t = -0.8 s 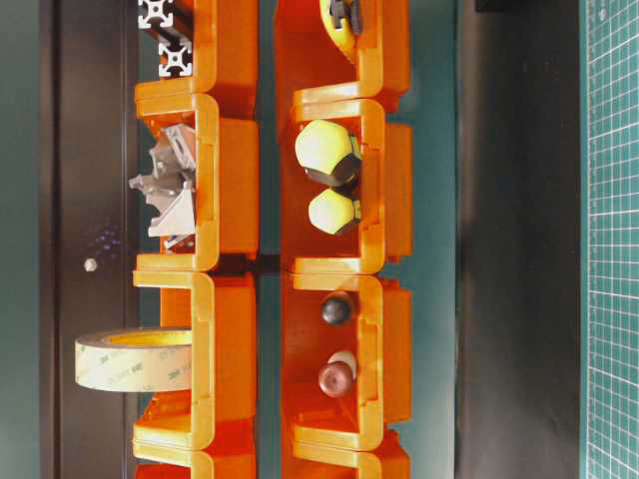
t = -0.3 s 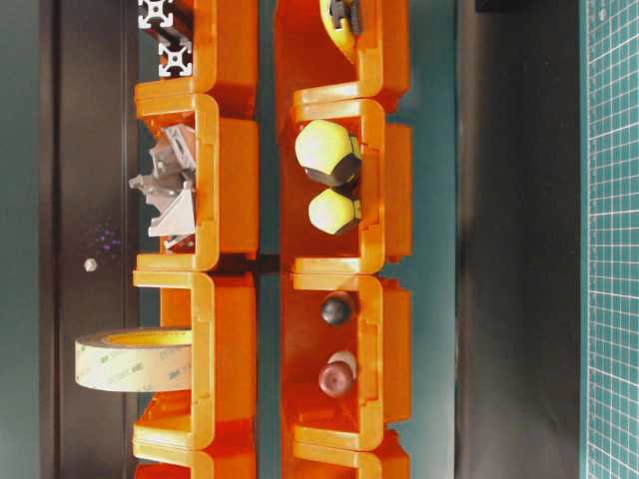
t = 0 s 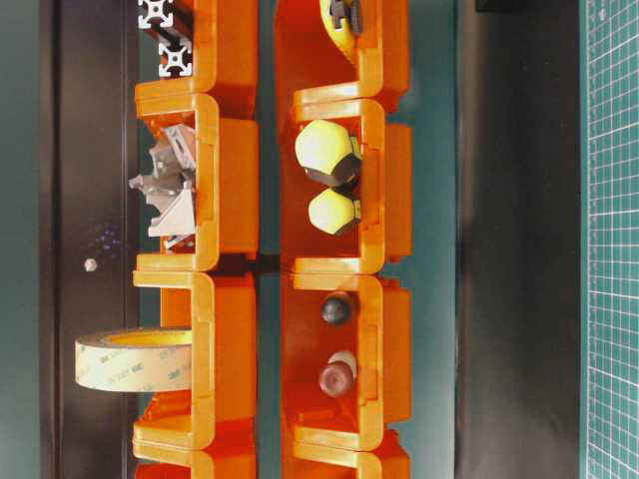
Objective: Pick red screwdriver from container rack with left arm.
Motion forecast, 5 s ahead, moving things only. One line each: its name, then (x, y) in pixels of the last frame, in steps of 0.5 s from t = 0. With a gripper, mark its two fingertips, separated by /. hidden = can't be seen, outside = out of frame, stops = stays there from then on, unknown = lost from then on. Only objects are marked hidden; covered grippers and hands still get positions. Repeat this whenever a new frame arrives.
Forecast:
red screwdriver: (339, 370) (339, 370) (339, 370) (339, 370) (339, 370) (339, 370) (340, 366) (341, 361) (341, 355) (338, 349) (336, 346)
black robot gripper: outside (152, 460)/(156, 471) (204, 424)/(208, 435) (257, 387)/(261, 399) (287, 362)/(318, 378) (299, 347)/(378, 368) (309, 349)/(393, 371) (318, 357)/(395, 377) (323, 360)/(394, 378) (312, 345)/(378, 360) (317, 339)/(362, 348)

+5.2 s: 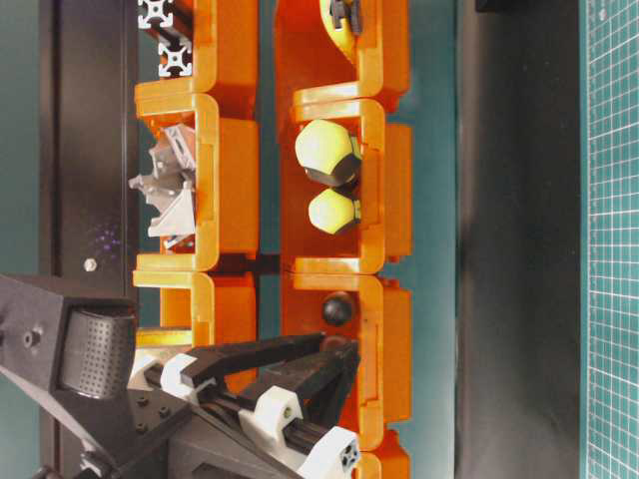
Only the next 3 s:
red screwdriver: (335, 345) (259, 333) (371, 307) (487, 281) (603, 255) (614, 236) (633, 188)
black robot gripper: (323, 338)/(356, 345) (213, 327)/(247, 336) (331, 302)/(373, 322) (454, 278)/(504, 307) (577, 253)/(634, 293) (587, 231)/(637, 266) (594, 262)/(637, 382)

